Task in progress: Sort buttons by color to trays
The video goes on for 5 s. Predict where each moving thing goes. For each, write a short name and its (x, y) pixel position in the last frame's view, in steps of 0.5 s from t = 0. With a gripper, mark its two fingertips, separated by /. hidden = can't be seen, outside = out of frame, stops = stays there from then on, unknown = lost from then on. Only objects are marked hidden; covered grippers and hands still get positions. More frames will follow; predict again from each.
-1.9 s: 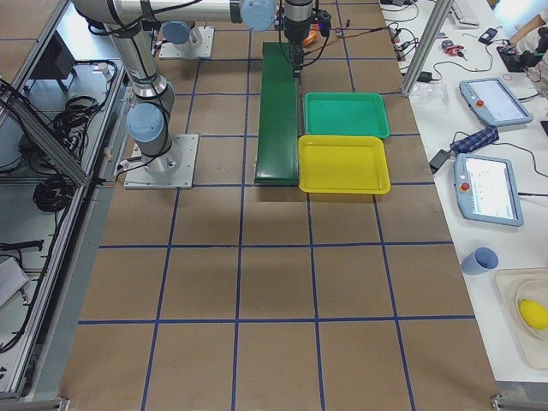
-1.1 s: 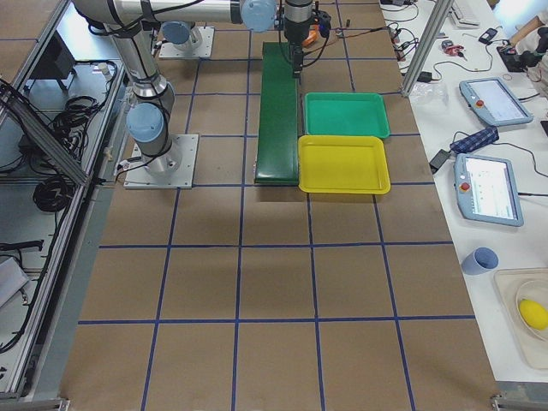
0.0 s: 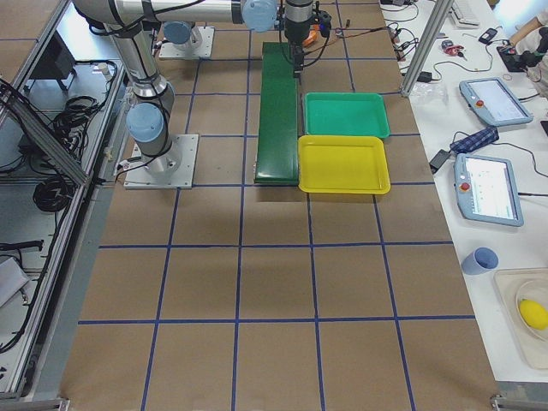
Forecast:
robot's left gripper: outside outside outside outside outside (315, 1)/(310, 11) (321, 9)/(315, 19) (322, 13)/(316, 23) stops
robot's right gripper: (293, 59)/(296, 77) (292, 59)/(296, 76) (292, 59)/(295, 76) (294, 61)/(297, 78) (297, 67)/(300, 85) (299, 75)/(302, 92) (300, 77)/(302, 94) (300, 73)/(301, 90) (300, 72)/(298, 88) stops

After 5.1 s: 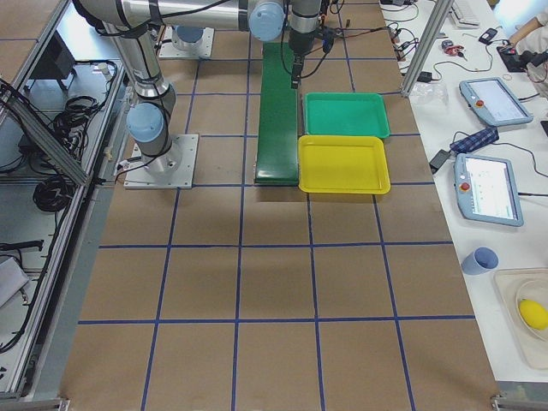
plain orange cylinder: hidden hidden hidden hidden hidden (283, 44) (283, 47) (282, 50) (282, 53) (282, 56) (282, 59)
robot's left gripper: (323, 17)/(317, 25) (319, 8)/(316, 17) (308, 5)/(308, 15) (295, 23)/(295, 33) (287, 32)/(287, 43) (286, 35)/(285, 46) (284, 37)/(283, 48) (289, 31)/(287, 42) (302, 14)/(298, 24) (306, 16)/(299, 24) (310, 24)/(302, 32)
robot's right gripper: (297, 71)/(294, 87) (298, 71)/(295, 87) (298, 71)/(296, 87) (297, 73)/(297, 88) (297, 69)/(297, 85) (299, 62)/(299, 80) (302, 61)/(303, 79) (300, 62)/(302, 80) (298, 62)/(299, 80) stops

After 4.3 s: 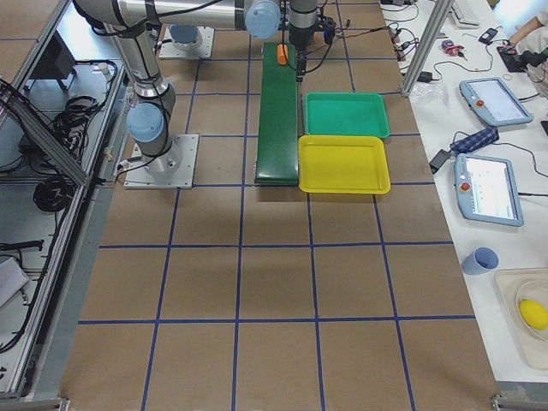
plain orange cylinder: (282, 55) (282, 58) (282, 60) (282, 63) (282, 67) (282, 70) (282, 73) (281, 76) (280, 79) (279, 83) (279, 86)
robot's left gripper: (305, 13)/(298, 22) (309, 21)/(301, 29) (311, 27)/(304, 35) (311, 30)/(304, 37) (310, 33)/(303, 39) (310, 34)/(303, 41) (312, 29)/(305, 36) (306, 18)/(303, 26) (289, 26)/(288, 35) (281, 35)/(280, 43) (280, 38)/(280, 46)

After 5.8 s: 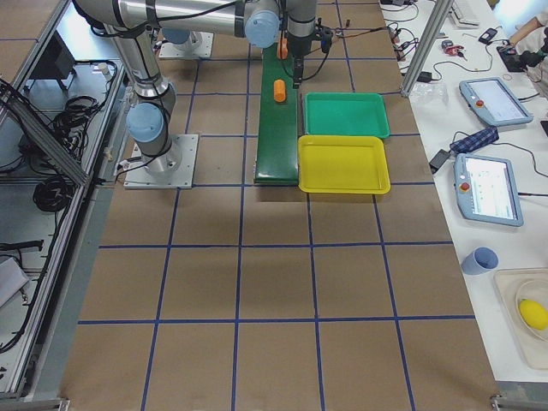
plain orange cylinder: (279, 91) (279, 94) (279, 98) (279, 101) (279, 104) (279, 108) (279, 112) (279, 116) (279, 120) (279, 124) (279, 128)
orange cylinder with white print: (282, 49) (282, 52) (282, 55) (282, 58) (282, 61) (282, 64) (282, 66) (282, 70) (282, 73) (282, 77) (282, 80)
robot's left gripper: (286, 28)/(286, 36) (291, 17)/(294, 23) (293, 18)/(297, 25) (295, 27)/(302, 34) (295, 33)/(302, 41) (294, 37)/(299, 43) (298, 34)/(300, 37) (297, 19)/(298, 22) (293, 27)/(292, 30) (286, 36)/(286, 39) (285, 38)/(285, 41)

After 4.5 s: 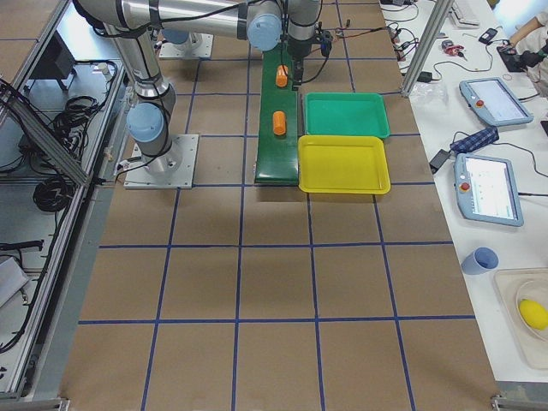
plain orange cylinder: (279, 123) (279, 127) (279, 131) (279, 135) (279, 139) (279, 144) (279, 148) (279, 152) (278, 157) (278, 161) (279, 167)
orange cylinder with white print: (282, 76) (282, 80) (282, 83) (282, 87) (282, 90) (282, 93) (281, 97) (281, 100) (281, 103) (281, 107) (281, 111)
robot's left gripper: (287, 35)/(286, 38) (285, 38)/(285, 41) (286, 39)/(285, 42) (287, 35)/(286, 42) (294, 13)/(293, 23) (289, 3)/(289, 13) (285, 13)/(283, 22) (283, 18)/(281, 27) (283, 21)/(280, 29) (282, 25)/(281, 29) (285, 20)/(284, 24)

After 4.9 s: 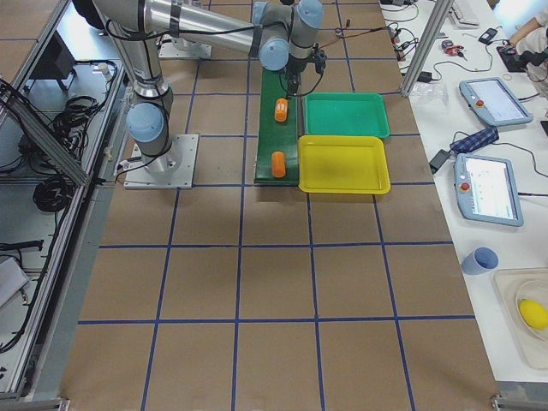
plain orange cylinder: (278, 164) (281, 174) (284, 185) (288, 195) (295, 204) (299, 209) stops
orange cylinder with white print: (281, 110) (281, 113) (281, 117) (281, 121) (281, 124) (281, 128) (281, 132) (280, 136) (280, 140) (280, 143) (280, 148)
small dark push button: hidden hidden hidden (277, 78) (277, 80) (277, 83) (277, 86) (277, 89) (277, 92) (277, 95) (277, 99)
robot's left gripper: (283, 23)/(282, 26) (291, 13)/(290, 16) (296, 13)/(295, 16) (294, 25)/(293, 29) (290, 32)/(289, 36) (287, 36)/(287, 40) (286, 41)/(285, 44) (287, 38)/(286, 45) (297, 16)/(297, 25) outside/(295, 7) (289, 2)/(289, 10)
robot's right gripper: (287, 80)/(288, 98) (290, 77)/(290, 96) (291, 77)/(291, 95) (292, 77)/(292, 96) (292, 79)/(293, 97) (292, 81)/(293, 99) (291, 88)/(292, 105) (293, 93)/(294, 111) (291, 96)/(292, 114) (290, 98)/(291, 117) (290, 102)/(291, 121)

